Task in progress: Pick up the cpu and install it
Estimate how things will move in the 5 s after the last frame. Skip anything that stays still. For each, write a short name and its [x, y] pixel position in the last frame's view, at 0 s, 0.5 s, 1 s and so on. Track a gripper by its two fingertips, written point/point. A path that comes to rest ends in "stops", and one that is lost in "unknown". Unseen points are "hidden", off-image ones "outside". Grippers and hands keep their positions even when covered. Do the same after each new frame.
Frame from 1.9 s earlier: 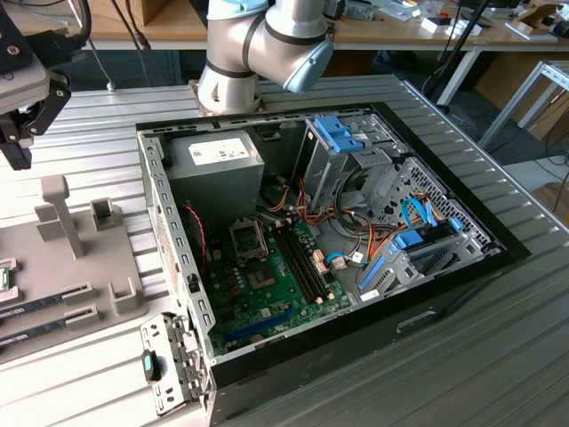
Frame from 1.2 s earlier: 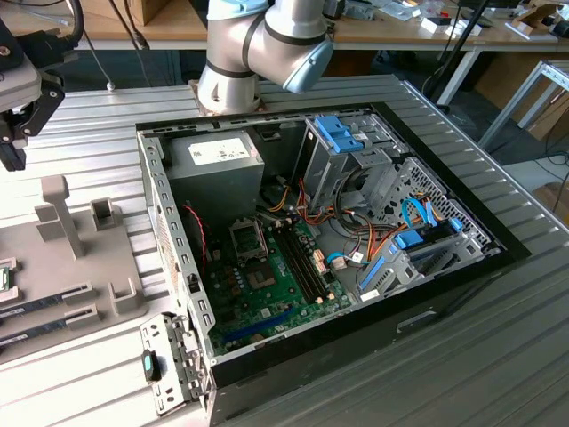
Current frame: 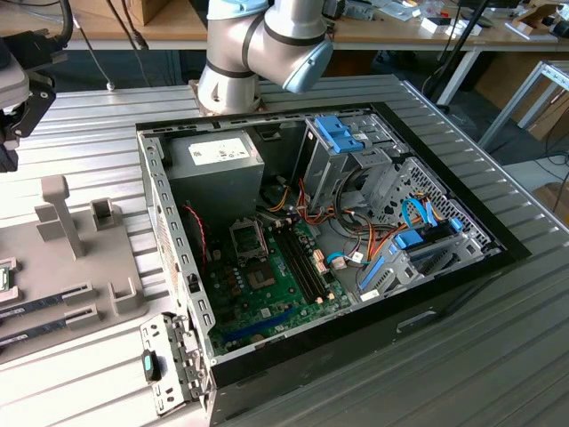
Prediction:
gripper: [9, 166]/[8, 166] [5, 167]/[4, 167] [1, 167]/[0, 167] outside outside outside outside outside outside outside outside

